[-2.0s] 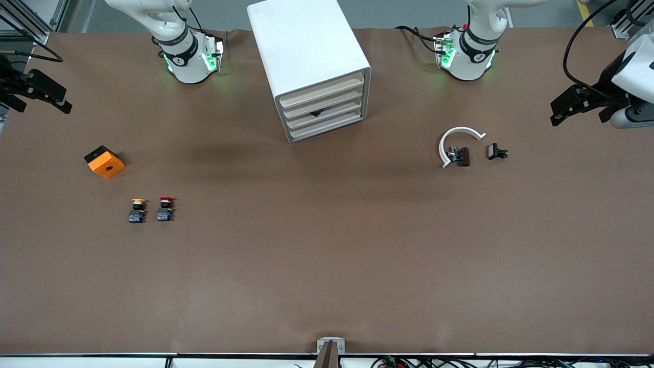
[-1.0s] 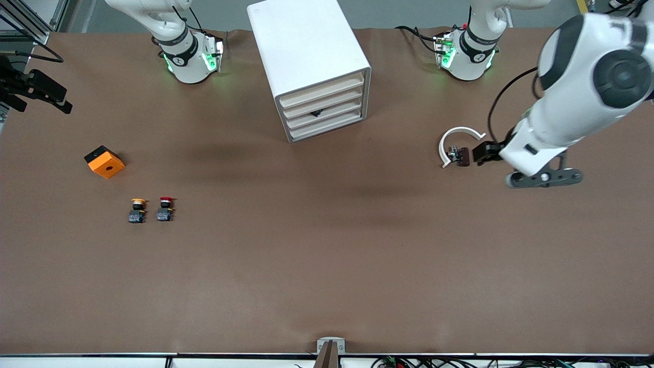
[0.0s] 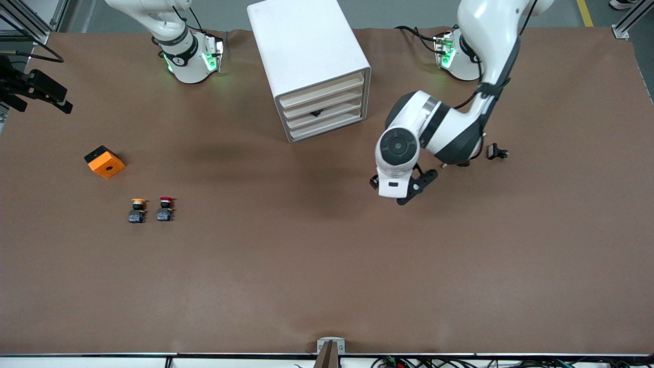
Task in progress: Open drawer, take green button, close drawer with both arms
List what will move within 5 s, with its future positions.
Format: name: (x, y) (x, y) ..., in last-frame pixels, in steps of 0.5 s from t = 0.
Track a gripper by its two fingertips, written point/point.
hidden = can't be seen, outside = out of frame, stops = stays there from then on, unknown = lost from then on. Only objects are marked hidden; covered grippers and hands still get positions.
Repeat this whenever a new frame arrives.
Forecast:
white drawer: (317, 88) (317, 88) (317, 88) (317, 88) (317, 88) (317, 88) (317, 88) (324, 107) (332, 133) stops
green push button: (320, 103) (320, 103) (320, 103) (320, 103) (320, 103) (320, 103) (320, 104) (326, 121) (336, 146) stops
robot's left gripper: (381, 180)/(404, 161) (363, 166)/(368, 140) (339, 150)/(337, 125) (339, 137)/(334, 117) (334, 121)/(332, 113) (330, 115)/(328, 106) (330, 113)/(329, 110) (335, 130)/(334, 127) (346, 157)/(346, 154) (351, 183)/(350, 161) (390, 216)/(396, 184)
robot's right gripper: (27, 108)/(69, 110) (27, 108)/(69, 110) (27, 108)/(69, 110) (27, 108)/(69, 110) (26, 108)/(69, 110) (26, 108)/(69, 110) (26, 108)/(69, 110) (26, 107)/(68, 109) (37, 120)/(78, 122) (61, 149)/(99, 150) (134, 142)/(169, 152)

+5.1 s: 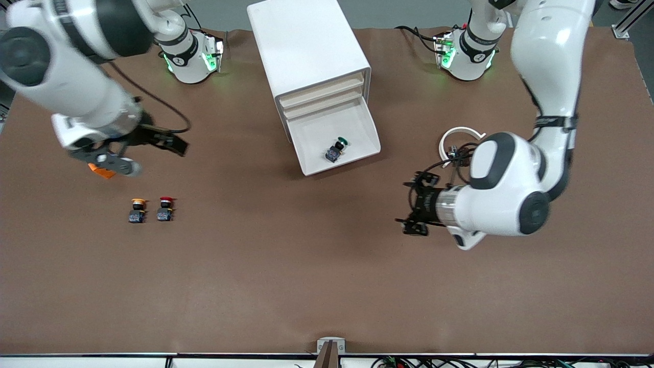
green push button: (336, 149) (336, 149) (336, 149) (336, 149) (336, 149) (336, 149) (336, 150) (336, 152) (326, 162) (269, 185) (221, 200)
robot's left gripper: (398, 219)/(405, 186) (447, 223)/(462, 192) (516, 210)/(547, 192) (528, 208)/(564, 194) (495, 214)/(528, 204) (470, 208)/(501, 201) (450, 202)/(480, 197) (429, 195)/(459, 192) (404, 196)/(431, 191) (368, 187)/(393, 181) (351, 170)/(376, 162)
robot's right gripper: (148, 141)/(183, 152) (244, 142)/(272, 157) (298, 143)/(321, 160) (316, 143)/(337, 160) (320, 143)/(341, 159) (320, 149)/(341, 163) (326, 152)/(340, 162) (329, 155)/(339, 162) (314, 167)/(325, 173) (252, 192)/(265, 196) (211, 209)/(224, 211)

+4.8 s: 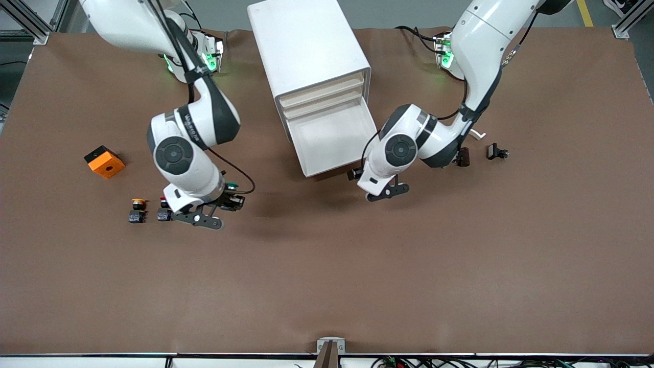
white drawer: (333, 135) (329, 123) (325, 111) (321, 100) (317, 88) stops
green push button: (231, 197) (202, 205) (191, 208) stops
robot's left gripper: (355, 176)/(380, 169) (344, 158)/(368, 149) (333, 137)/(357, 129) (323, 124)/(347, 116) (322, 132)/(346, 123) (352, 180)/(377, 169) (417, 212)/(445, 201) (466, 209)/(500, 201) (517, 175)/(560, 172) (548, 135)/(592, 131) (557, 117)/(602, 112)
robot's right gripper: (222, 204)/(235, 207) (190, 214)/(203, 216) (184, 214)/(196, 215) (182, 214)/(194, 215) (184, 216)/(196, 217) (184, 216)/(196, 216) (182, 215)/(194, 216) (184, 215)/(195, 216) (179, 214)/(199, 215) (173, 214)/(199, 216) (163, 212)/(191, 214)

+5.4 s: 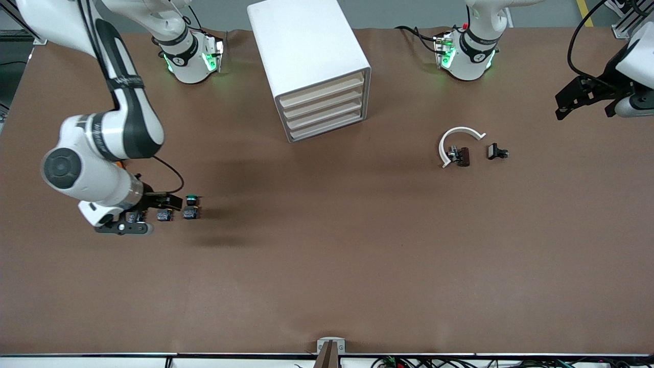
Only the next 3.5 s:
robot's right gripper: (147, 207)/(177, 208) (97, 190)/(132, 190) (35, 160)/(79, 162) (15, 125)/(63, 129) (29, 130)/(73, 133) (30, 111)/(71, 116) (25, 105)/(66, 109) (25, 108)/(66, 109)

